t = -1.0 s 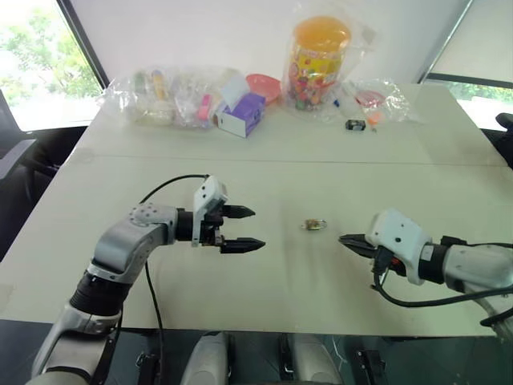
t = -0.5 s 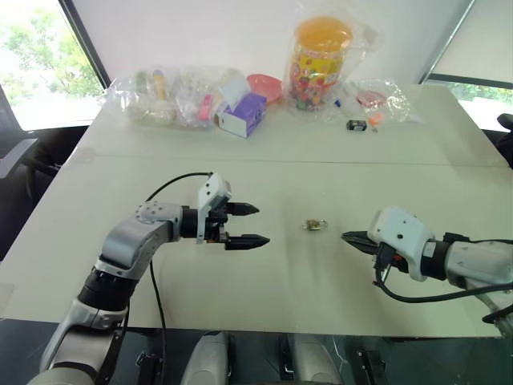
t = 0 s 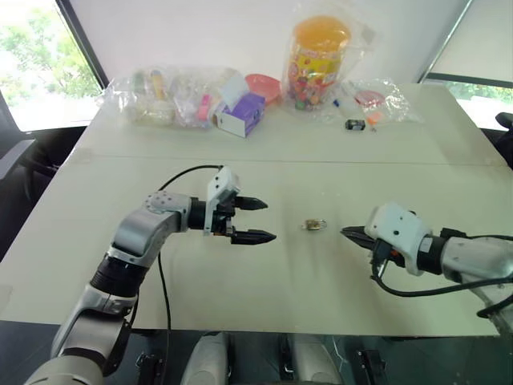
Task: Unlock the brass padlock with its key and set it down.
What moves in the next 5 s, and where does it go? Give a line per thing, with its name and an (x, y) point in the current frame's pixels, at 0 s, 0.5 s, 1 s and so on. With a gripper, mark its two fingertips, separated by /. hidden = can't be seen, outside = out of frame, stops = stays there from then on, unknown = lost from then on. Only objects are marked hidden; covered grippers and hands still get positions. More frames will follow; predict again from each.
brass padlock: (315, 225) (315, 225) (315, 225) (310, 223) (301, 216) (290, 209) (291, 206) (296, 201) (293, 201) (292, 203) (290, 205)
small metal key: (304, 226) (304, 226) (304, 226) (299, 225) (289, 216) (277, 209) (277, 206) (282, 201) (278, 202) stops
left gripper: (268, 206)/(277, 237) (265, 206)/(273, 237) (259, 206)/(269, 237) (259, 205)/(269, 236) (260, 202)/(272, 230) (270, 193)/(279, 220) (277, 205)/(279, 211) (277, 196)/(285, 221) (273, 197)/(280, 215) (277, 201)/(280, 208) (279, 197)/(283, 210)
right gripper: (342, 229)/(340, 232) (325, 208)/(320, 239) (316, 212)/(310, 241) (309, 213)/(306, 231) (297, 210)/(297, 220) (287, 201)/(288, 214) (288, 197)/(289, 212) (293, 193)/(293, 207) (289, 194)/(290, 209) stops

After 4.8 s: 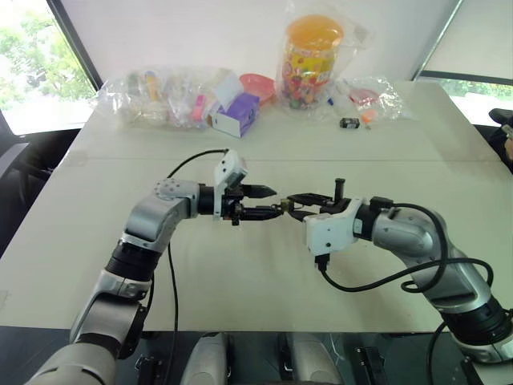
small metal key: (277, 206) (278, 205) (279, 201) (277, 204) (275, 206) (275, 207) (273, 209) (268, 205) (266, 204) (268, 200) (269, 197)
left gripper: (277, 193)/(284, 213) (281, 202)/(282, 205) (281, 198)/(283, 201) (280, 196)/(284, 206) (278, 194)/(286, 211) (287, 201)/(289, 206) (284, 205)/(289, 210) (280, 201)/(283, 206) (279, 199)/(282, 204) (280, 195)/(283, 199) (283, 192)/(284, 196)
right gripper: (287, 197)/(288, 212) (288, 197)/(289, 212) (290, 196)/(288, 210) (288, 197)/(287, 212) (285, 199)/(286, 214) (285, 199)/(286, 213) (285, 188)/(285, 220) (295, 190)/(294, 203) (294, 194)/(293, 199) (292, 199)/(291, 203) (311, 218)/(310, 221)

